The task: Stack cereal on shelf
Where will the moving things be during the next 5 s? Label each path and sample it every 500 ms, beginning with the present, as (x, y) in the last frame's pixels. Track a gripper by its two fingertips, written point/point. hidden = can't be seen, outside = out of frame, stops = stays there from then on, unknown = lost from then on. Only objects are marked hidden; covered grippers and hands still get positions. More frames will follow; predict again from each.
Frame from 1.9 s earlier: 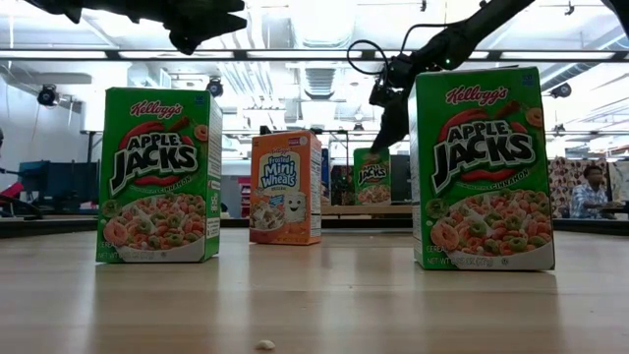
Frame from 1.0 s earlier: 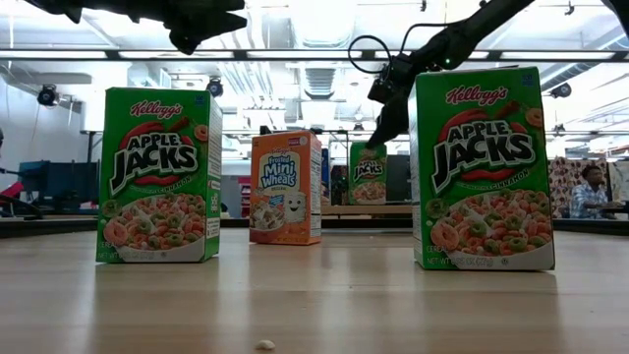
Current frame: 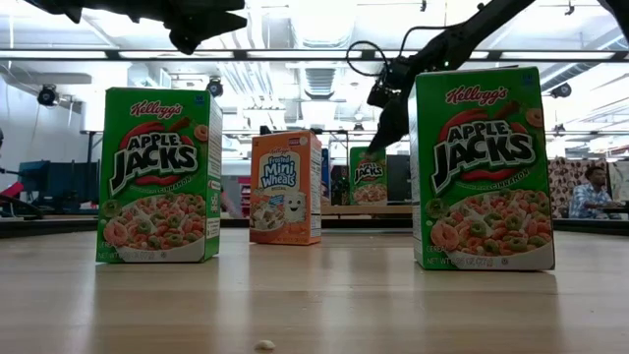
robot's right gripper: (366, 150)/(366, 152) (359, 111)/(359, 116) (364, 160)/(364, 160) (361, 171)/(361, 171) (355, 191)/(355, 191) (352, 186)/(352, 186) (348, 183)/(348, 183) (354, 183)/(354, 183) (364, 189)/(364, 189) (367, 191)/(367, 191) (354, 149)/(354, 148)

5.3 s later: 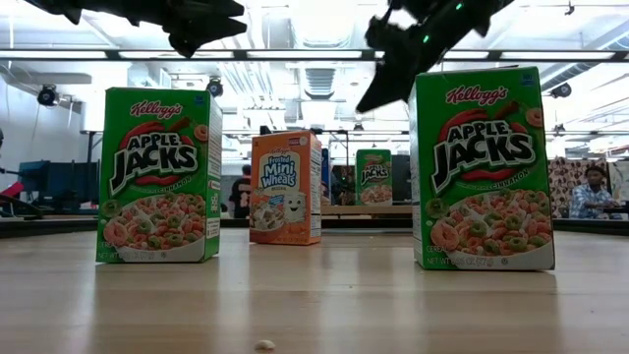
orange Mini Wheats cereal box: hidden hidden hidden hidden hidden hidden (412, 97) (422, 133) hidden hidden hidden
robot's left gripper: (244, 27)/(241, 13) (246, 9)/outside (246, 11)/outside (246, 12)/outside (246, 4)/outside stops
robot's right gripper: (357, 109)/(357, 109) (393, 72)/(392, 77) (475, 121)/(470, 133) (502, 128)/(496, 139) (502, 159)/(496, 162) (500, 158)/(496, 161) (435, 92)/(433, 97) (424, 105)/(420, 104) (437, 158)/(432, 157) (430, 157)/(426, 156) (428, 157)/(423, 157)

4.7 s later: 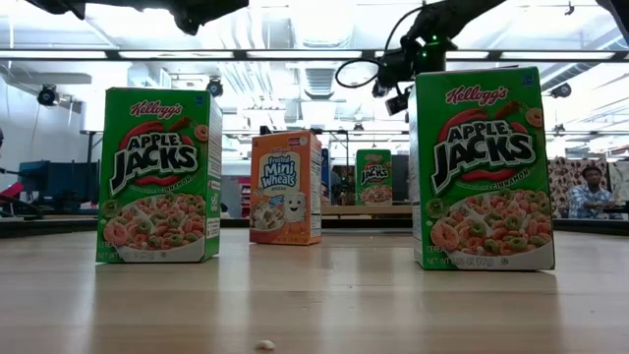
robot's right gripper: (428, 158)/(424, 157) (428, 157)/(424, 157) (428, 157)/(425, 157) (422, 157)/(420, 156) (417, 146)/(415, 144) (410, 129)/(409, 132) (423, 158)/(423, 158) (423, 160)/(423, 159) (420, 144)/(420, 144) (417, 143)/(418, 143) (422, 155)/(423, 155)

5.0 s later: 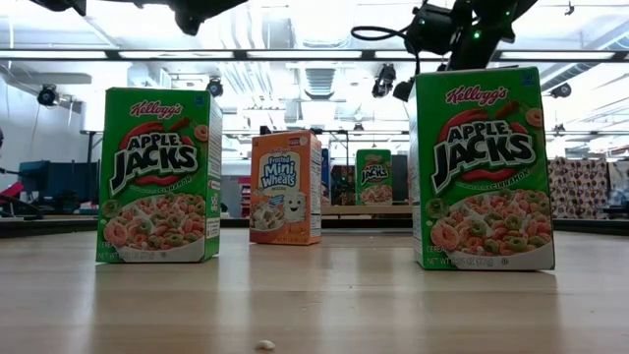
robot's right gripper: (422, 155)/(423, 155) (427, 156)/(427, 157) (421, 152)/(421, 152) (409, 142)/(410, 142) (424, 176)/(425, 176) (421, 169)/(421, 169) (424, 165)/(425, 165) (424, 153)/(425, 153) (423, 122)/(423, 122) (432, 128)/(432, 129) (426, 126)/(424, 128)

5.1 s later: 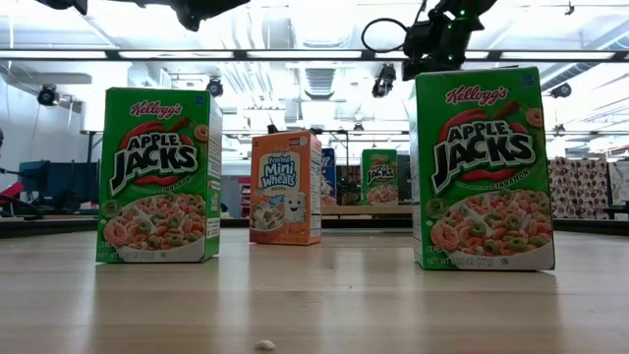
robot's right gripper: (428, 128)/(424, 130) (425, 142)/(423, 143) (430, 144)/(429, 144) (436, 140)/(433, 140) (434, 134)/(430, 135) (432, 149)/(424, 150) stops

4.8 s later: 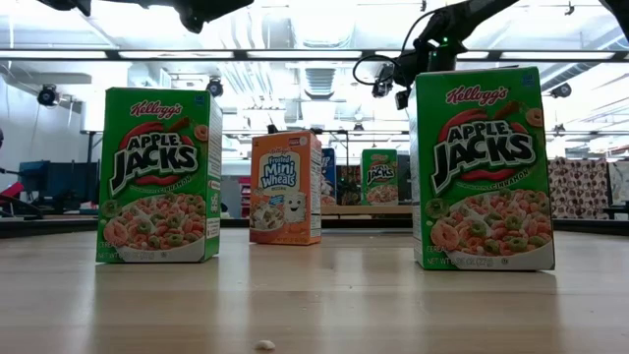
robot's right gripper: (429, 152)/(426, 152) (429, 152)/(426, 152) (427, 151)/(425, 152) (428, 152)/(426, 152) (428, 152)/(426, 152) (429, 152)/(426, 152) (415, 138)/(416, 138) (402, 142)/(402, 142) (411, 155)/(411, 155) (414, 155)/(414, 155) (432, 142)/(432, 142)

